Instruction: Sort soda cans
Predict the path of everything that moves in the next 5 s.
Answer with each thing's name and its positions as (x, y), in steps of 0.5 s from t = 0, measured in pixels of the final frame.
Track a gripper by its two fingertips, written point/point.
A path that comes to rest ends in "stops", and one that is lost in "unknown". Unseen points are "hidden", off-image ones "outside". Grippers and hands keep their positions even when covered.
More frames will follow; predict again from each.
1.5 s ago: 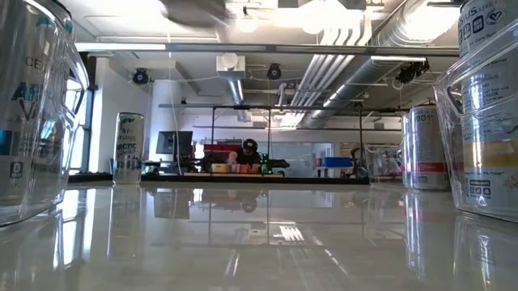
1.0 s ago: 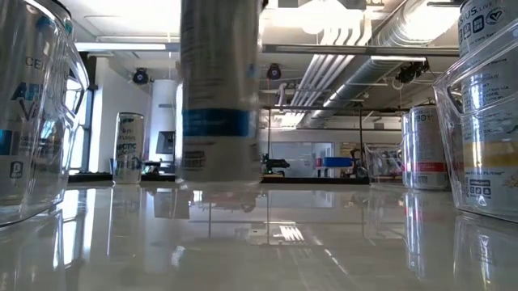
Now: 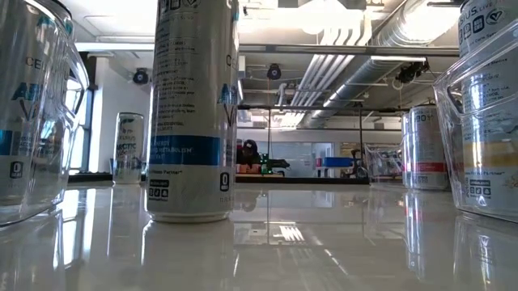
silver and blue Celsius can: (193, 99) (193, 99) (193, 99) hidden hidden hidden (0, 46) (0, 65) (0, 77) (2, 92) (0, 95)
robot's left gripper: outside (224, 10)/outside (221, 32)/outside (223, 25)/outside outside outside outside outside outside outside outside
robot's right gripper: outside outside/(339, 10) outside/(352, 4) outside/(352, 3) outside/(351, 1) outside outside stops

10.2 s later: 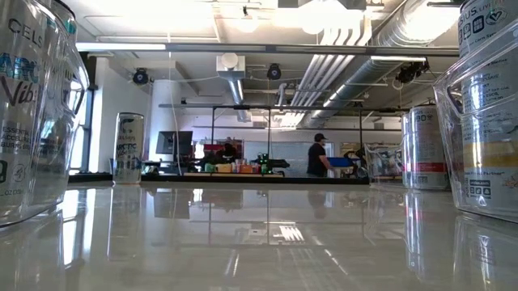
silver and blue Celsius can: (128, 149) (128, 149) (128, 149) (128, 149) (128, 149) (128, 149) (128, 149) (127, 149) (125, 145) (122, 136) (120, 127)
robot's left gripper: outside outside outside (116, 38)/(134, 31) (116, 89)/(129, 95) (111, 101)/(114, 104) (132, 113)/(136, 114) (131, 122)/(137, 124) (122, 121)/(129, 123) (126, 103)/(138, 101) (126, 77)/(135, 69)

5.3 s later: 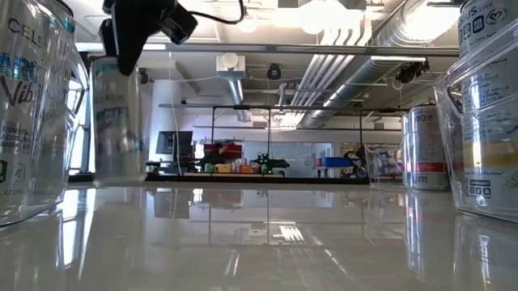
silver and blue Celsius can: (118, 122) (117, 125) (116, 128) (119, 129) (124, 129) (122, 129) (120, 128) (121, 128) (121, 128) (130, 119) (177, 76)
robot's left gripper: (119, 80)/(127, 74) (123, 90)/(129, 84) (112, 68)/(112, 52) (147, 61)/(102, 54) (152, 86)/(101, 83) (134, 75)/(102, 66) (139, 76)/(127, 69) (141, 55)/(110, 42) (136, 91)/(87, 81) (150, 94)/(103, 86) (170, 67)/(153, 60)

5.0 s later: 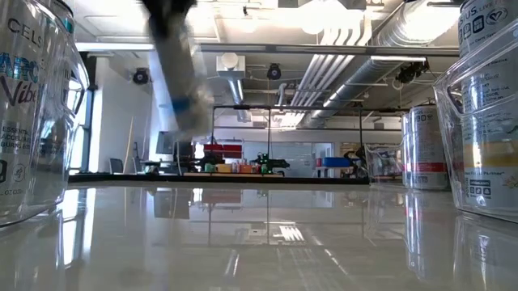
silver and blue Celsius can: (180, 73) hidden hidden hidden (14, 91) (12, 92) (10, 93) stops
robot's left gripper: (176, 58)/(162, 50) outside outside outside outside outside outside outside outside outside outside

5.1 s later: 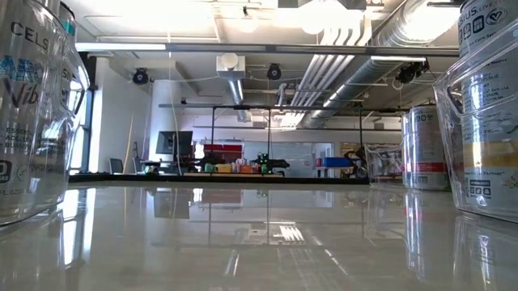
silver and blue Celsius can: hidden hidden hidden hidden hidden (0, 101) (23, 103) (65, 102) (101, 117) (97, 144) (87, 165)
silver and blue Celsius can: (7, 95) (7, 95) (7, 95) (7, 95) (17, 93) (51, 88) (99, 90) (149, 92) (173, 97) (176, 100) (176, 100)
silver and blue Celsius can: (33, 103) (33, 103) (33, 103) (33, 103) (45, 104) (91, 106) (142, 108) (195, 108) (223, 110) stops
clear plastic bin: (0, 117) (0, 117) (0, 117) (0, 117) (5, 118) (24, 122) (57, 125) (97, 129) (122, 133) (125, 136) (125, 136)
robot's left gripper: outside outside outside outside outside outside outside (6, 107)/(8, 113) (111, 113)/(113, 118) (97, 105)/(99, 114) (63, 80)/(65, 85)

